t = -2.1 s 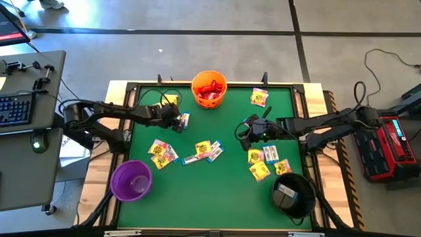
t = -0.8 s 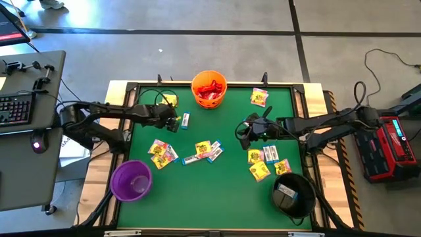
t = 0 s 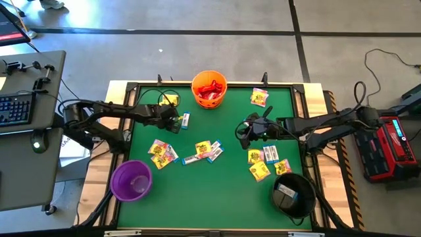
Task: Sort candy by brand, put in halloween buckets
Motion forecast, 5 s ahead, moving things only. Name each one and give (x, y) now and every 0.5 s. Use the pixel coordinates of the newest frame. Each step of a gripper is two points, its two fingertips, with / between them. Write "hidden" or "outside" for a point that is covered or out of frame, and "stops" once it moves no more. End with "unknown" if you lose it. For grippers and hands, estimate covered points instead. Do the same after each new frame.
blue and white candy stick: (176, 120) (174, 120) (174, 119) (182, 119) (190, 120) (193, 121) (193, 123) (193, 124) (197, 123) (213, 124) (235, 142)
robot's left gripper: (167, 126)/(170, 127) (170, 128)/(171, 128) (173, 125)/(173, 125) (180, 120)/(180, 120) (188, 125)/(188, 125) (188, 127)/(188, 127) (187, 129)/(187, 129) (187, 129)/(187, 129) (189, 122)/(189, 123) (189, 112)/(189, 116) (188, 105)/(188, 109)
robot's right gripper: (238, 131)/(238, 131) (238, 131)/(238, 131) (237, 130)/(237, 129) (229, 127)/(232, 123) (215, 120)/(218, 112) (199, 122)/(198, 114) (195, 129)/(193, 121) (194, 126)/(194, 125) (198, 125)/(198, 124) (218, 124)/(218, 124) (242, 145)/(242, 145)

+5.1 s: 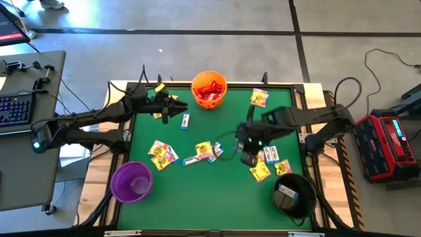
blue and white candy stick: (240, 146) hidden hidden hidden hidden hidden (286, 197) stops
robot's left gripper: (188, 104)/(188, 108) (188, 104)/(188, 107) (188, 103)/(188, 107) (187, 102)/(188, 105) (187, 102)/(188, 105) (187, 102)/(188, 105) (187, 102)/(188, 106) (186, 116)/(186, 120) (183, 128)/(184, 133) stops
robot's right gripper: (245, 151)/(246, 151) (270, 180)/(271, 179) (294, 193)/(294, 192) (294, 199)/(294, 198) (292, 201)/(294, 195) (291, 199)/(294, 193) (263, 172)/(263, 171) (228, 157)/(228, 157) (222, 140)/(223, 139) (220, 142)/(224, 139) (216, 145)/(220, 142)

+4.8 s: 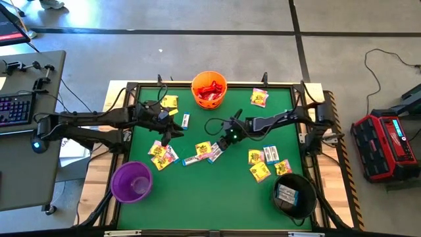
robot's right gripper: (218, 143)/(222, 140) (216, 145)/(218, 144) (217, 144)/(217, 144) (222, 142)/(222, 142) (216, 151)/(218, 144) (211, 150)/(209, 141) (214, 152)/(212, 144) (212, 149)/(211, 147) (211, 147)/(211, 147) (212, 143)/(212, 143) (223, 136)/(223, 136)

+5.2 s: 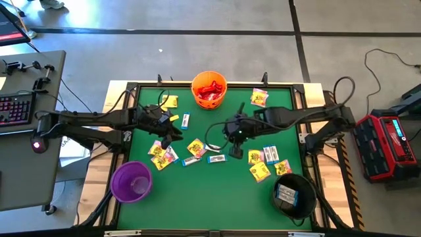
robot's left gripper: (182, 134)/(183, 139) (189, 143)/(189, 149) (199, 141)/(200, 149) (205, 143)/(205, 153) (209, 145)/(209, 154) (206, 150)/(206, 152) (209, 149)/(209, 149) (208, 147)/(208, 149) (210, 141)/(209, 150) stops
robot's right gripper: (226, 139)/(226, 139) (223, 155)/(223, 155) (225, 163)/(225, 163) (230, 164)/(230, 164) (230, 163)/(230, 163) stops

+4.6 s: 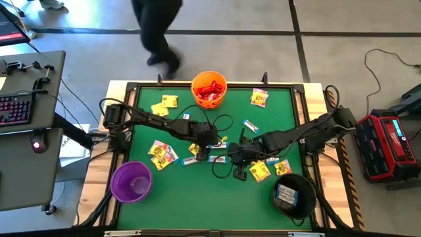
robot's left gripper: (211, 140)/(211, 150) (212, 140)/(211, 149) (211, 142)/(211, 149) (211, 146)/(211, 147) (209, 148)/(209, 148) (212, 147)/(212, 147) (217, 145)/(217, 145) stops
robot's right gripper: (232, 162)/(232, 162) (232, 161)/(232, 161) (232, 161)/(232, 161) (232, 161)/(232, 161) (232, 160)/(232, 160) (231, 159)/(233, 152) (225, 157)/(228, 149) (225, 156)/(228, 149) (228, 158)/(231, 151) (224, 156)/(226, 149) (227, 155)/(228, 150)

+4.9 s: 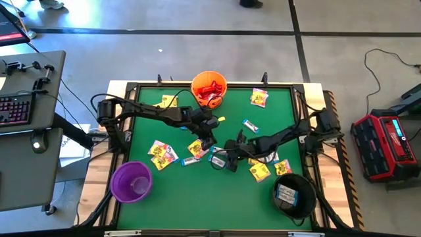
blue and white candy stick: (220, 151) hidden hidden hidden (248, 169) hidden hidden hidden hidden (284, 201) (284, 201)
robot's left gripper: (217, 143)/(217, 143) (216, 136)/(216, 136) (213, 123)/(213, 123) (212, 118)/(212, 118) (212, 118)/(212, 118) (212, 118)/(212, 118) (212, 119)/(212, 119) (212, 119)/(212, 119) (212, 119)/(212, 119) (211, 122)/(211, 122) (210, 119)/(210, 119)
robot's right gripper: (226, 155)/(228, 149) (228, 155)/(228, 153) (224, 157)/(224, 155) (231, 153)/(231, 153) (258, 175)/(258, 175) (286, 203)/(286, 203) (298, 199)/(298, 199) (294, 193)/(294, 193) (293, 196)/(294, 195) (294, 204)/(299, 199) (279, 158)/(286, 156)

